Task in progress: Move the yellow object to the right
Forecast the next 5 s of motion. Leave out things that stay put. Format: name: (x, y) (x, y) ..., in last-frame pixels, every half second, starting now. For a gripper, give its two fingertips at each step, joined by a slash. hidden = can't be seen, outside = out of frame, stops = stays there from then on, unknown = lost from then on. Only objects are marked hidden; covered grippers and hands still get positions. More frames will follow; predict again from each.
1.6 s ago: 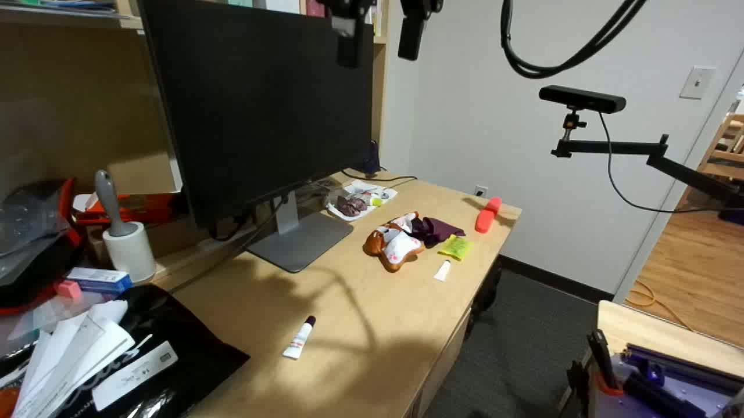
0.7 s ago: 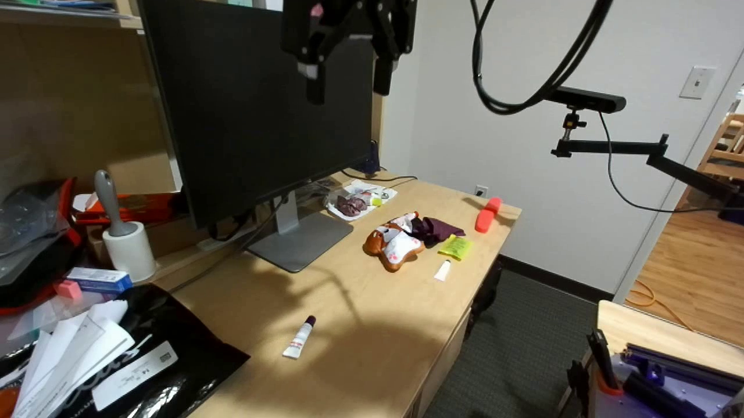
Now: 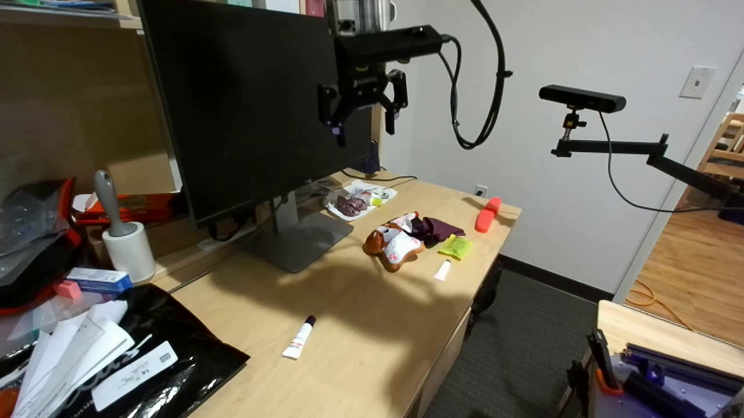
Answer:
gripper: (389, 133)/(345, 145) (405, 159)/(369, 174) (403, 160)/(368, 176) (423, 180)/(393, 200) (420, 208)/(391, 224) (418, 217)/(393, 232) (418, 215)/(393, 230) (398, 225)/(375, 237) (396, 227)/(377, 238) (398, 242)/(387, 250) (392, 247)/(389, 249)

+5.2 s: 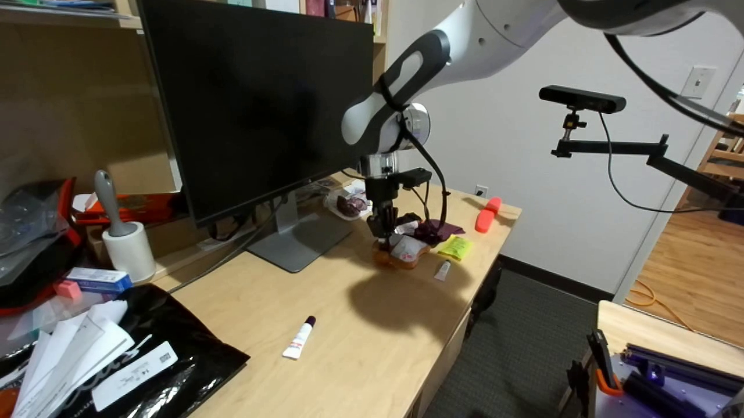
orange and white plush toy: (399, 246) (389, 248) (371, 258) (348, 255) (324, 250) (316, 233) (315, 229) (307, 216) (303, 212) (303, 216) (304, 221)
gripper: (388, 250)/(386, 251) (383, 251)/(382, 252) (355, 258)/(354, 259) (345, 254)/(344, 255) (312, 241)/(311, 242) (306, 220)/(305, 221) (310, 213)/(309, 214) (300, 198)/(299, 200) (294, 194)/(293, 196) (305, 206)/(303, 209) (308, 201)/(300, 212)

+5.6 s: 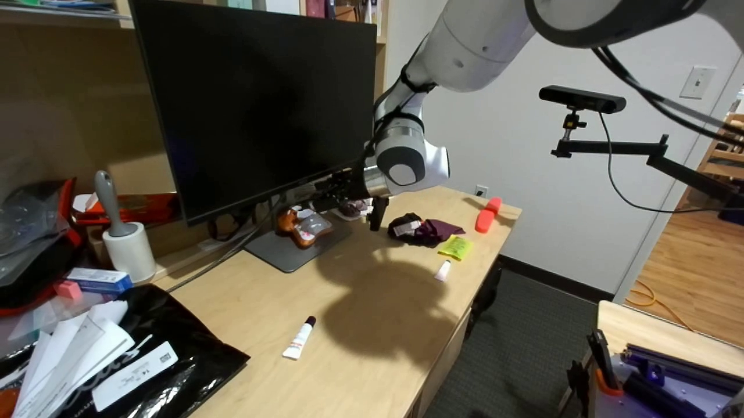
gripper: (315, 187)/(302, 204) (333, 181)/(327, 199) (366, 200)/(378, 217) (374, 192)/(395, 207) (375, 200)/(400, 219) (383, 195)/(405, 219) (383, 197)/(406, 220) (395, 198)/(410, 222) (434, 239)/(458, 261) (435, 230)/(456, 254) (441, 232)/(447, 264)

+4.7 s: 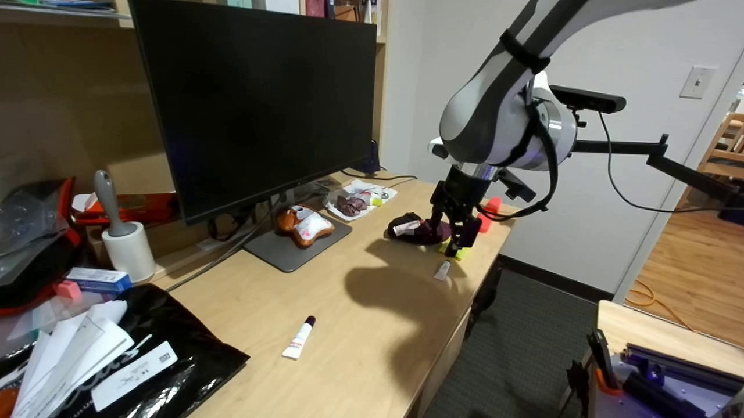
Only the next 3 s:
gripper: (433, 228)/(449, 255) (450, 244)/(453, 278) (459, 278)/(461, 317) (461, 277)/(462, 315) (455, 314)/(458, 346) (450, 315)/(450, 331) (432, 299)/(437, 314)

